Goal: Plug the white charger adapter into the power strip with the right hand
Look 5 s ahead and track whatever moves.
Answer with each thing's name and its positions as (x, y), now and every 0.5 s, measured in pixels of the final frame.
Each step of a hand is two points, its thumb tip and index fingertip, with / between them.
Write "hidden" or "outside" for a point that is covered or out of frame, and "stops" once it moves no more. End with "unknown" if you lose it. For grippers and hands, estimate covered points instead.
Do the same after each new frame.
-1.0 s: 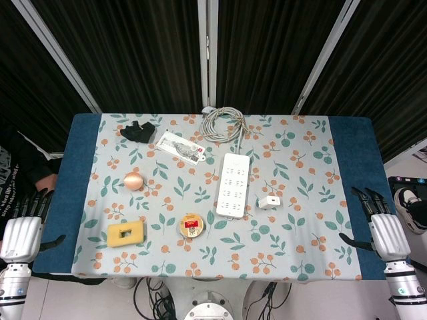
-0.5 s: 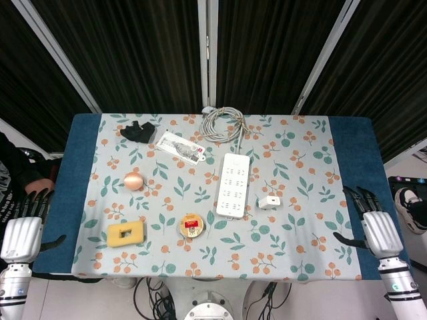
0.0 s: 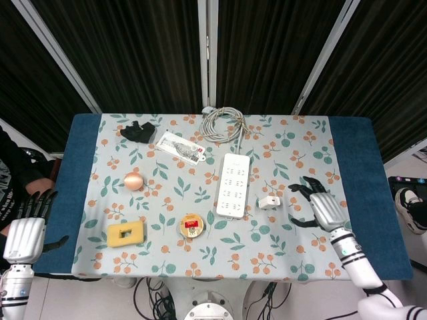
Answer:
white charger adapter: (269, 202) (269, 202) (269, 202) (266, 191) (257, 183) (247, 189) (243, 189) (241, 189) (240, 190) (241, 191) (242, 194)
left robot hand: (68, 237)/(57, 192) (67, 237)/(56, 193) (67, 237)/(57, 193) (68, 238)/(57, 194) (67, 240)/(56, 195) (67, 241)/(56, 197) stops
right robot hand: (291, 219)/(288, 187) (276, 211)/(272, 191) (272, 209)/(268, 193) (267, 196)/(265, 183) (255, 189)/(254, 176) (245, 194)/(243, 182) (241, 195)/(239, 183) (239, 196)/(238, 183) (238, 197)/(237, 184) (239, 197)/(238, 185) (240, 200)/(238, 187)

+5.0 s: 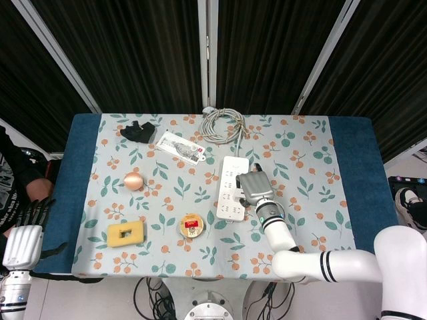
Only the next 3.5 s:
right robot hand: (240, 200)/(238, 187) (244, 199)/(242, 180) (239, 190)/(239, 183) (228, 190)/(229, 187) (222, 196)/(224, 193) (217, 198)/(219, 195) (216, 200)/(218, 197) (231, 188)/(234, 185)

